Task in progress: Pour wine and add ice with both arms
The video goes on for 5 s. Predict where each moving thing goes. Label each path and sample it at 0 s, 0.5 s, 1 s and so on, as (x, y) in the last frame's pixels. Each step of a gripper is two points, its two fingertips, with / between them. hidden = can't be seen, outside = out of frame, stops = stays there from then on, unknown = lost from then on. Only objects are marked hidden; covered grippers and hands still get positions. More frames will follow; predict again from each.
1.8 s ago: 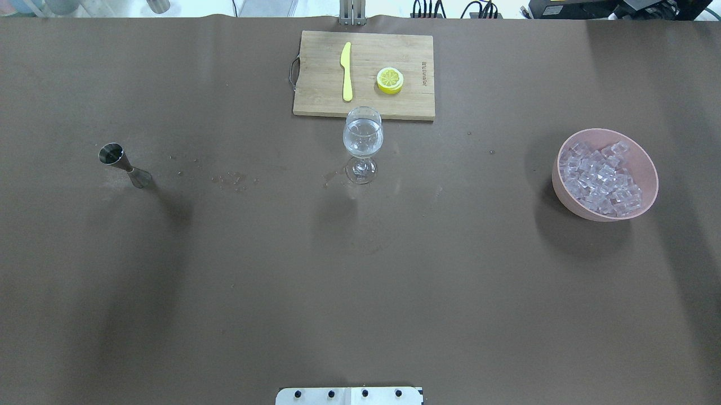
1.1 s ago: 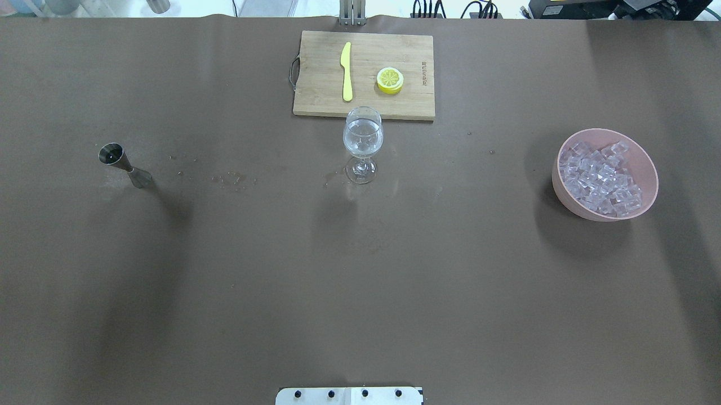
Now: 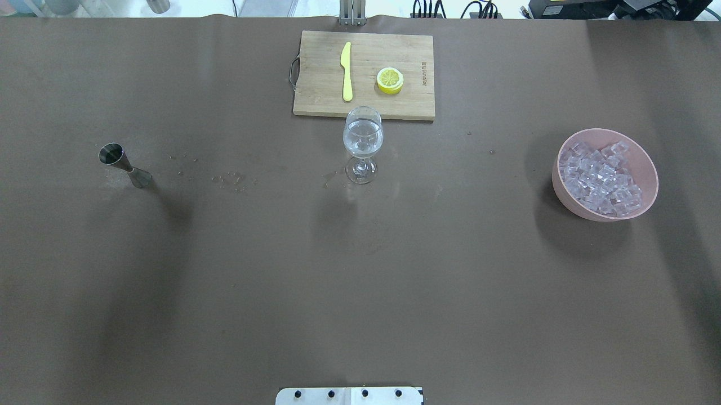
robot's left gripper: outside outside outside outside outside/(6, 86) (46, 95)/(94, 99) (67, 117)/(118, 116) (66, 132)/(117, 123) (64, 138)/(112, 125) (81, 147)/(127, 135) (91, 153)/(136, 141)

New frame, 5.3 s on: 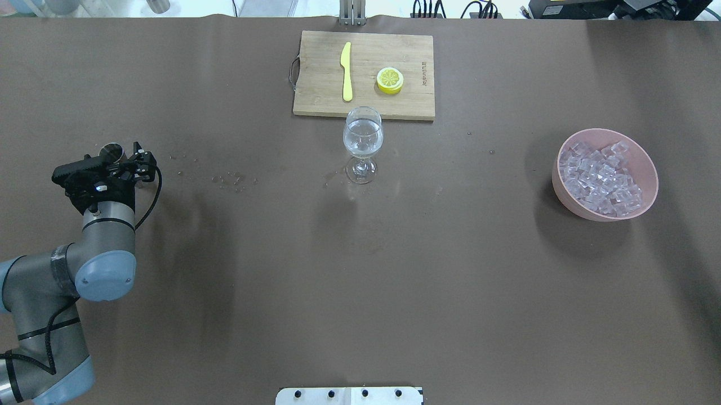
robot's left gripper: (91, 156)/(137, 145) (91, 161)/(136, 151) (104, 162)/(147, 152) (111, 163)/(151, 153) (118, 159)/(147, 152) (120, 159)/(145, 153) (122, 161)/(144, 156) (124, 160)/(144, 155) (115, 162)/(135, 157) (117, 160)/(134, 157) (125, 157)/(136, 155)

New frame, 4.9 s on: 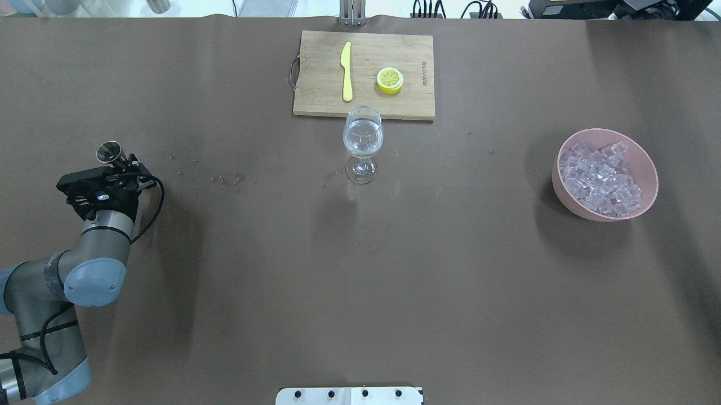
steel jigger: (123, 164) (132, 159) (163, 167) (194, 183) (229, 202) (245, 206) (278, 189) (310, 167) (316, 156) (321, 151) (328, 147)
robot's left gripper: (123, 158)/(134, 156) (138, 153)/(150, 151) (169, 162)/(180, 164) (209, 181)/(218, 188) (243, 199)/(249, 209) (255, 205)/(261, 215) (287, 185)/(293, 195) (316, 162)/(324, 171) (320, 150)/(328, 159) (326, 146)/(334, 155) (331, 145)/(340, 153)

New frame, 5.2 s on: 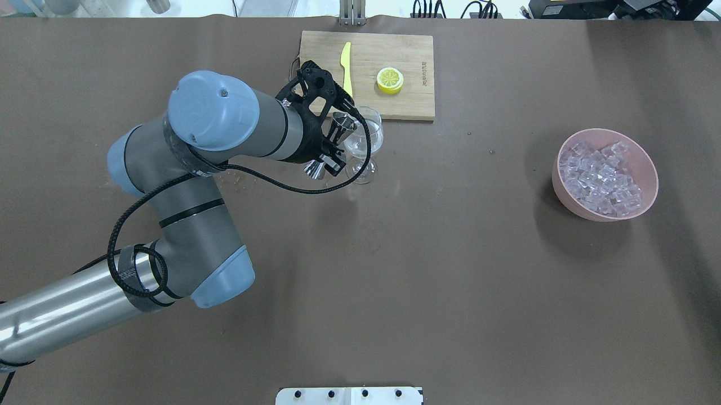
steel jigger: (330, 146) (333, 144) (336, 142) (338, 140) (337, 138) (335, 135) (332, 132) (329, 128) (328, 125) (329, 120) (327, 114)
robot's left gripper: (333, 144)/(342, 153) (338, 143)/(347, 151) (339, 140)/(347, 148) (336, 138)/(345, 147) (336, 137)/(344, 146) (333, 133)/(341, 142) (328, 129)/(335, 139) (325, 127)/(332, 137) (325, 122)/(332, 133) (327, 116)/(332, 127) (324, 109)/(329, 121)

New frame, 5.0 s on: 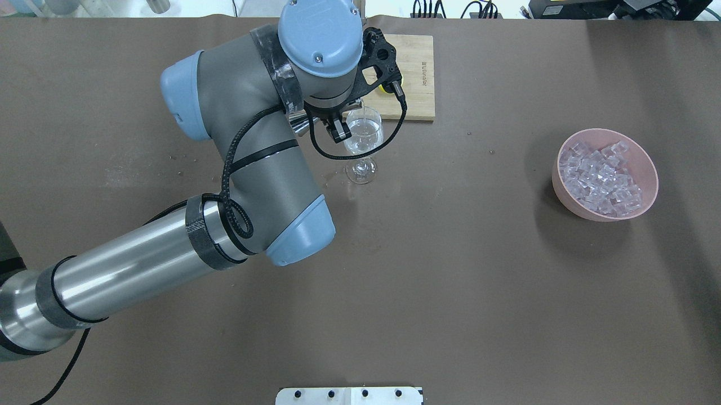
steel jigger: (327, 114) (328, 109) hidden hidden hidden hidden hidden hidden (242, 75) (208, 72) (147, 66)
robot's left gripper: (323, 109)/(329, 121) (319, 101)/(323, 113) (323, 100)/(327, 113) (322, 101)/(325, 114) (318, 97)/(320, 110) (319, 97)/(319, 111) (321, 98)/(321, 111) (322, 98)/(323, 112) (274, 79)/(277, 92) (200, 66)/(205, 79) (146, 62)/(152, 74)

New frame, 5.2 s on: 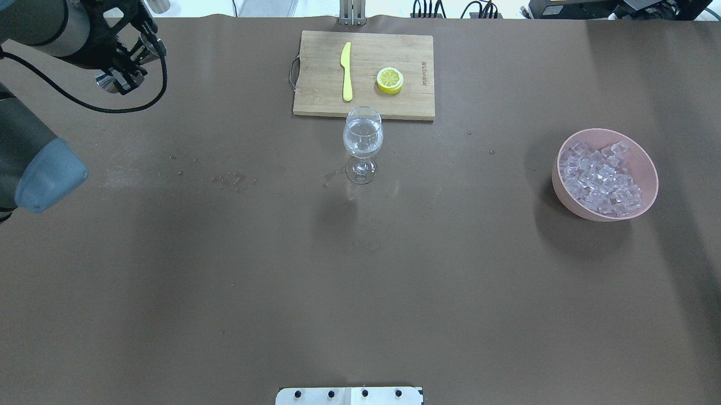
steel jigger: (127, 64) (111, 75) (96, 83) (99, 101) (95, 111) (97, 118) (114, 129) (128, 138) (131, 141) (134, 145) (135, 146)
robot's left gripper: (135, 62)/(142, 74) (119, 72)/(129, 81) (92, 83)/(105, 85) (101, 97)/(114, 95) (83, 104)/(96, 101) (97, 112)/(109, 109) (119, 128)/(131, 125) (123, 133)/(134, 132) (126, 135)/(138, 133) (116, 139)/(150, 133) (112, 143)/(155, 136)

